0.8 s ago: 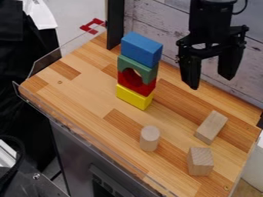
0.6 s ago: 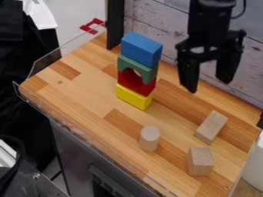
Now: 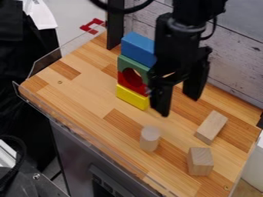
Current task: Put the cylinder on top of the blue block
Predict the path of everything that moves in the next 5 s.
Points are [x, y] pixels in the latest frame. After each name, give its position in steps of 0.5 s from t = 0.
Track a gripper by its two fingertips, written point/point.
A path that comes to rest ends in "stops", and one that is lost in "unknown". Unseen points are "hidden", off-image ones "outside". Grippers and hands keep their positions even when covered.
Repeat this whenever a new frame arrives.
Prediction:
wooden cylinder: [150, 139] [150, 139] [150, 139] [150, 139] [150, 139] [150, 139] [150, 139] [161, 114] [179, 74] [181, 44] [167, 35]
black robot gripper: [162, 113]/[191, 97] [159, 125]/[188, 110] [152, 133]/[178, 119] [142, 139]/[169, 124] [140, 147]/[167, 128] [143, 150]/[169, 131] [143, 148]/[168, 131] [151, 119]/[174, 104] [169, 75]/[190, 63] [170, 44]/[190, 33] [156, 36]/[177, 26]

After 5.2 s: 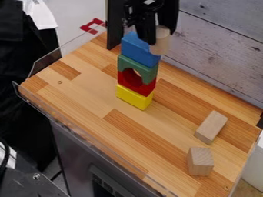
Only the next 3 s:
wooden cylinder: [160, 41] [151, 33] [148, 28] [148, 30] [151, 32] [153, 33] [154, 34]
black robot gripper: [148, 42]/[169, 32] [140, 33]/[160, 23] [138, 28]/[156, 19] [137, 32]/[157, 22] [137, 34]/[160, 23] [137, 35]/[163, 24] [137, 37]/[165, 24]

